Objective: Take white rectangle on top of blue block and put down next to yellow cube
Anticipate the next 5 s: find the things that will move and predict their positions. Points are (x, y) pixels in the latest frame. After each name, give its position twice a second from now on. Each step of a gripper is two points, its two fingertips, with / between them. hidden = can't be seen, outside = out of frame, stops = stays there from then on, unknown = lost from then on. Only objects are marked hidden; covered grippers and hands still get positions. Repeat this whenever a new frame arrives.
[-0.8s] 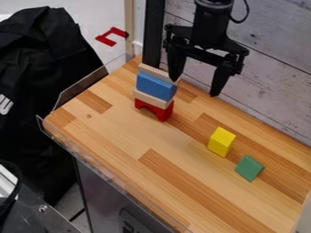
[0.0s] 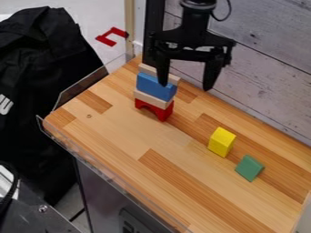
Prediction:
white rectangular wooden block: (159, 74) (159, 74) (159, 74) (159, 74) (159, 74) (159, 74) (163, 72) (172, 67) (181, 62) (200, 86) (219, 109)
black robot gripper: (163, 86)/(207, 90) (162, 85)/(200, 80) (163, 80)/(193, 68) (154, 77)/(180, 62) (152, 79)/(175, 66) (153, 83)/(174, 71) (158, 83)/(176, 71) (171, 75)/(184, 67) (184, 68)/(191, 62) (204, 92)/(210, 86) (223, 117)/(230, 110)

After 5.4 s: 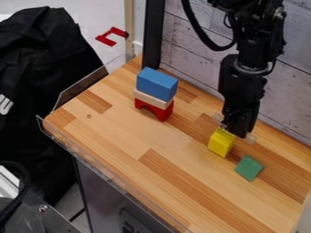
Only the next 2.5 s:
white rectangular wooden block: (235, 128) (229, 129) (223, 129) (221, 129) (223, 129) (224, 129)
black robot gripper: (239, 136)/(245, 130) (233, 137)/(239, 130) (227, 137)/(234, 131) (225, 138)/(233, 131) (224, 139)/(235, 130) (224, 140)/(237, 130)

